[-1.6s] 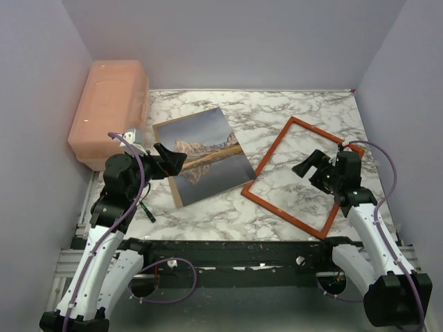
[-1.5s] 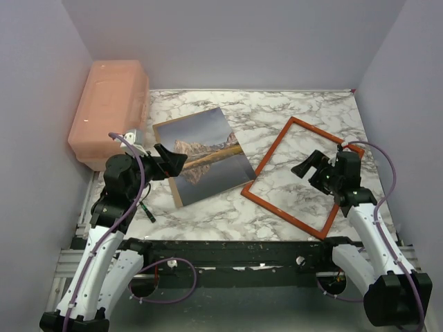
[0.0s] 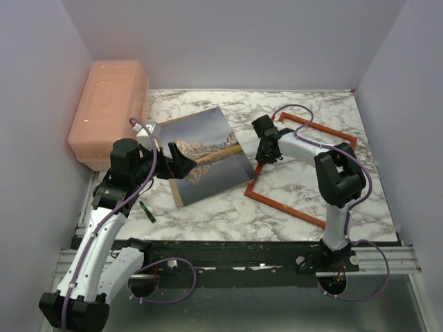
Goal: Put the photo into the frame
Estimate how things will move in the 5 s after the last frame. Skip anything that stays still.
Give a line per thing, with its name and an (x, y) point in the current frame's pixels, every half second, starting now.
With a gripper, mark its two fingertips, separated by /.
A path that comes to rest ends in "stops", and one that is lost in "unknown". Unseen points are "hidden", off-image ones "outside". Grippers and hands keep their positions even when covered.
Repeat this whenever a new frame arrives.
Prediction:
wooden picture frame: (304, 167) (294, 171) (284, 174) (280, 175) (279, 175) (272, 175) (260, 177) (257, 178) (257, 177) (248, 167) (247, 166)
robot's left gripper: (175, 161)/(195, 162) (178, 160)/(197, 162) (179, 161)/(198, 162) (180, 163)/(199, 164) (181, 166)/(200, 164) (189, 169)/(205, 163) (208, 174)/(219, 165) (219, 177)/(224, 171) (222, 174)/(223, 171) (215, 168)/(217, 166) (211, 168)/(214, 166)
robot's right gripper: (262, 161)/(266, 162) (270, 169)/(274, 170) (248, 183)/(252, 182) (244, 198)/(260, 195) (243, 206)/(247, 205) (238, 202)/(243, 202) (236, 209)/(240, 208) (236, 212)/(240, 211) (231, 212)/(245, 208) (221, 183)/(245, 178) (205, 206)/(228, 196)

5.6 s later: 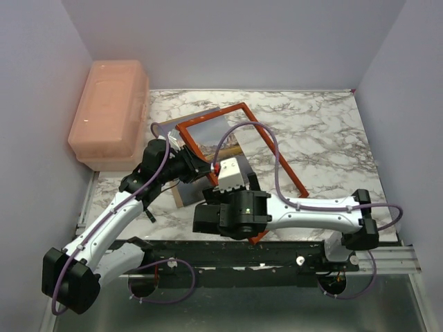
wooden picture frame: (246, 165) (241, 162) (241, 162) (243, 164) (247, 165) (256, 156) (267, 139) (267, 138) (244, 159) (205, 167) (200, 164)
robot's left gripper: (211, 169)/(213, 167) (208, 164)/(211, 162) (207, 159)/(210, 158) (208, 160)/(210, 159) (204, 160)/(215, 155) (190, 155)/(205, 150) (211, 161)/(224, 159) (225, 167)/(227, 167) (212, 168)/(215, 167) (175, 161)/(180, 160) (156, 159)/(161, 159)
robot's right gripper: (221, 198)/(250, 190) (234, 177)/(263, 171) (217, 167)/(240, 160) (197, 189)/(213, 181) (198, 185)/(201, 184) (212, 161)/(216, 161) (220, 126)/(224, 127) (219, 125)/(222, 126) (217, 130)/(233, 135) (223, 141)/(241, 146) (224, 147)/(241, 153)

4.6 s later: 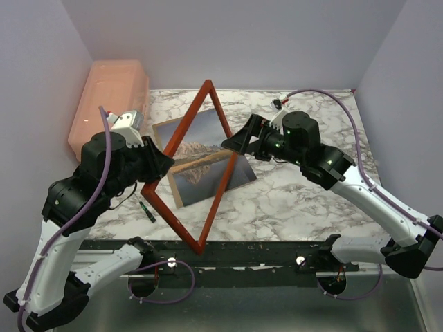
wooden picture frame: (196, 168) (201, 163) (206, 158) (211, 154) (219, 158) (227, 163) (237, 170) (249, 172) (261, 170) (263, 170) (256, 168)
robot's left gripper: (168, 160)/(173, 160) (159, 160)/(164, 160) (182, 158)/(187, 159) (203, 155)/(209, 157) (210, 156)/(227, 163) (211, 153)/(236, 166) (199, 156)/(223, 163) (203, 173)/(223, 177) (214, 190)/(230, 190) (224, 193)/(237, 191) (222, 191)/(235, 190)
robot's right gripper: (224, 143)/(242, 148) (224, 148)/(241, 154) (223, 150)/(240, 157) (229, 147)/(245, 155) (221, 135)/(240, 144) (235, 146)/(242, 148) (256, 153)/(262, 155) (271, 150)/(277, 151) (279, 150)/(285, 151) stops

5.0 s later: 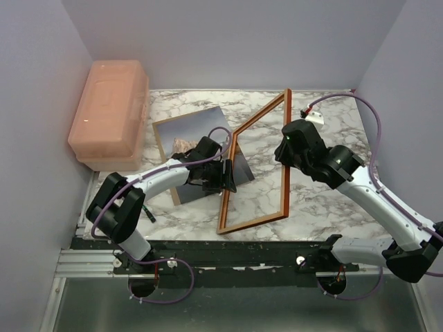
wooden picture frame: (256, 168) (245, 166) (243, 167) (244, 169) (249, 174) (263, 173) (286, 175) (288, 176) stops
landscape photo on backing board: (202, 154) (197, 146) stops
clear glazing sheet: (203, 154) (198, 146) stops
robot's left gripper: (221, 191)/(235, 190) (205, 192)/(220, 191) (188, 188)/(206, 187) (196, 193)/(203, 192) (202, 194)/(205, 193) (218, 189)/(222, 188) (242, 191)/(246, 190) (236, 189)/(253, 186) (193, 172)/(208, 163) (170, 163)/(189, 158) (173, 169)/(192, 164)
robot's right gripper: (277, 152)/(284, 153) (277, 157)/(283, 158) (283, 170)/(289, 171) (284, 170)/(290, 171) (278, 169)/(302, 174) (276, 165)/(300, 173) (274, 173)/(298, 181) (266, 179)/(289, 187) (232, 191)/(254, 192) (242, 197)/(249, 198) (249, 202)/(258, 202)

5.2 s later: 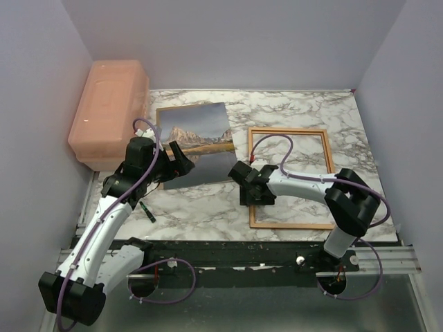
robot's right gripper: (247, 203)/(265, 202) (227, 178)/(245, 180) (226, 157)/(240, 162) (223, 164)/(238, 169) (220, 166)/(233, 172) (218, 171)/(230, 177) (211, 173)/(222, 180) (213, 174)/(224, 181) (209, 182)/(220, 188) stops

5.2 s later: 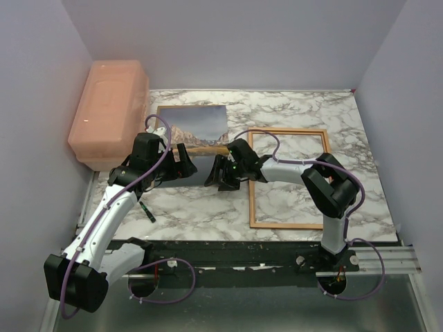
clear glazing sheet: (193, 145) (193, 145) (193, 145) (193, 145) (193, 144) (193, 141) (248, 161) (292, 178) stops
robot's right gripper: (207, 184)/(221, 189) (211, 183)/(226, 187) (203, 184)/(215, 189) (203, 183)/(212, 190) (203, 179)/(205, 182) (213, 175)/(213, 175) (248, 197)/(249, 197) (255, 198)/(275, 205) (261, 177)/(276, 187) (251, 176)/(257, 182) (255, 173)/(255, 173)

